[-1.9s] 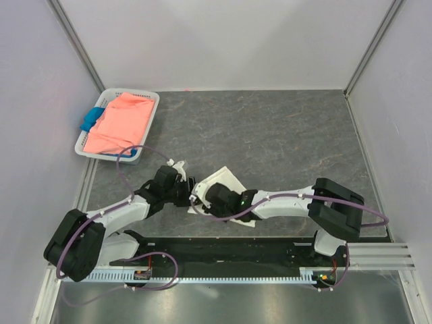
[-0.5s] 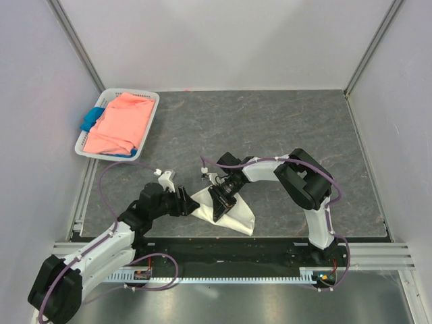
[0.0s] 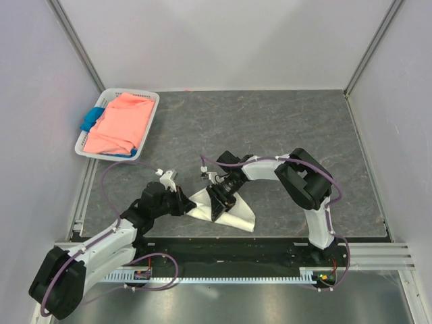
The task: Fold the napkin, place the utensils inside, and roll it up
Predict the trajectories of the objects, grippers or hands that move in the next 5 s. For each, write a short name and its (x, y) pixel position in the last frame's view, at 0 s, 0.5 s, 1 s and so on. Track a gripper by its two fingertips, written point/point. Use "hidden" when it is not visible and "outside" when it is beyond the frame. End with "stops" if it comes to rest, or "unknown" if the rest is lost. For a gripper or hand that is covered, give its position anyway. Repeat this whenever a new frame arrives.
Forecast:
white cloth napkin: (225, 211) (221, 205) (219, 202) (218, 201) (218, 202) (218, 204) (216, 212) (220, 212) stops
robot's left gripper: (195, 204)/(195, 204) (194, 204)/(194, 204) (193, 203)/(193, 203) (193, 203)/(193, 203) (193, 203)/(193, 203) (188, 202)/(198, 201) (179, 197)/(193, 195) (184, 202)/(196, 202) (191, 204)/(197, 204) (193, 204)/(193, 204) (193, 203)/(193, 203)
robot's right gripper: (213, 220)/(217, 218) (218, 207)/(226, 200) (216, 219)/(223, 203) (215, 220)/(219, 203) (214, 218)/(217, 203) (212, 218)/(214, 210) (214, 221)/(216, 215) (216, 220)/(218, 217) (216, 218)/(219, 217) (215, 216)/(221, 213) (219, 206)/(227, 195)

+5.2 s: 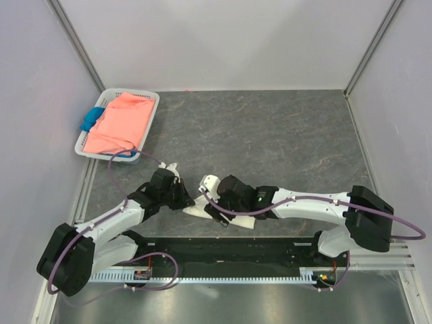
robot's left gripper: (194, 202)/(194, 202) (195, 203)/(195, 203) (194, 203)/(196, 202) (187, 196)/(197, 195) (187, 201)/(196, 200) (193, 201)/(193, 201) (195, 200)/(195, 200) (197, 199)/(197, 199) (198, 199)/(198, 199) (198, 199)/(198, 199) (192, 198)/(201, 197)
robot's right gripper: (214, 218)/(222, 203) (214, 218)/(220, 203) (218, 215)/(220, 211) (218, 214)/(219, 212) (217, 215)/(219, 214) (216, 216)/(219, 215) (218, 207)/(228, 198) (221, 216)/(230, 199) (216, 215)/(223, 198) (220, 214)/(226, 197) (219, 211)/(221, 205)

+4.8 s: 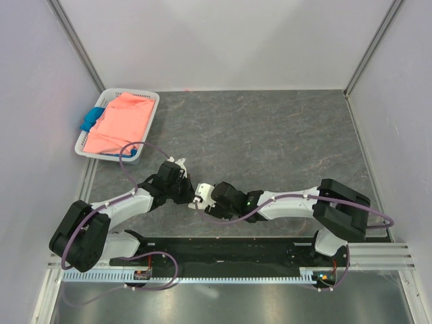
robot's left gripper: (199, 199)/(199, 199) (183, 192)/(197, 191) (181, 196)/(193, 195) (186, 199)/(194, 199) (192, 201)/(192, 201) (196, 199)/(196, 199) (197, 200)/(197, 200) (197, 200)/(198, 200) (178, 192)/(195, 190) (183, 198)/(196, 198) (190, 198)/(198, 198)
robot's right gripper: (219, 211)/(223, 198) (219, 212)/(221, 207) (212, 215)/(214, 212) (212, 216)/(214, 214) (213, 215)/(218, 210) (218, 209)/(226, 194) (218, 217)/(224, 200) (216, 213)/(220, 202) (215, 214)/(218, 210) stops

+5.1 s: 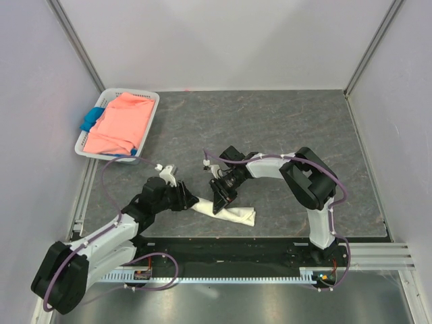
robot's left gripper: (192, 199)/(198, 199) (195, 202)/(195, 202) (198, 198)/(198, 198) (198, 199)/(198, 199) (199, 199)/(199, 199) (185, 194)/(199, 192) (182, 193)/(197, 192) (197, 193)/(210, 192) (191, 195)/(204, 193) (202, 201)/(214, 200) (207, 196)/(219, 195)
robot's right gripper: (214, 213)/(217, 212) (214, 208)/(222, 204) (217, 218)/(225, 201) (218, 210)/(226, 193) (218, 212)/(223, 197) (218, 208)/(220, 204) stops

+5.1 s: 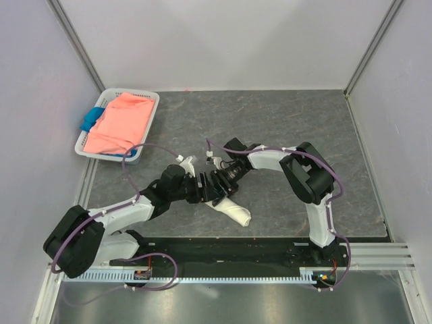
white cloth napkin: (226, 207) (230, 194) (231, 189) (234, 183) (227, 195) (224, 203) (225, 206) (225, 205) (226, 201) (230, 209) (228, 208)
robot's left gripper: (209, 196)/(220, 194) (212, 195)/(223, 194) (210, 191)/(220, 190) (213, 184)/(222, 184) (207, 183)/(216, 183) (201, 174)/(210, 173) (199, 180)/(207, 179) (204, 186)/(212, 185) (206, 186)/(213, 186) (211, 187)/(219, 188) (193, 172)/(205, 171)
robot's right gripper: (214, 205)/(219, 203) (218, 199)/(227, 191) (219, 195)/(229, 187) (222, 190)/(232, 181) (217, 192)/(223, 186) (216, 207)/(220, 202) (215, 207)/(219, 203) (214, 207)/(220, 202) (223, 203)/(234, 194) (225, 196)/(237, 186) (221, 207)/(235, 194)

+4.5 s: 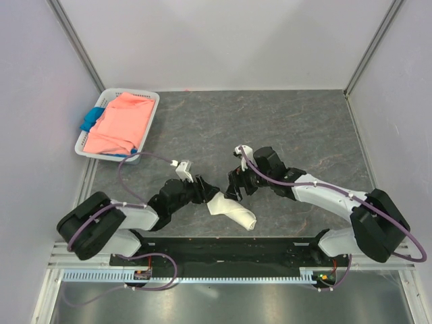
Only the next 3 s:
white cloth napkin: (230, 209) (228, 208) (225, 206) (226, 199) (227, 189) (227, 184) (227, 184)
robot's left gripper: (211, 187)/(219, 188) (193, 172)/(205, 171) (183, 180)/(197, 179) (182, 178)/(196, 176) (179, 177)/(194, 176) (175, 179)/(193, 182) (170, 179)/(189, 183)
robot's right gripper: (225, 196)/(237, 186) (221, 207)/(235, 194) (216, 208)/(229, 194) (219, 204)/(225, 197) (219, 186)/(229, 176) (220, 172)/(237, 160) (255, 174)/(276, 169)

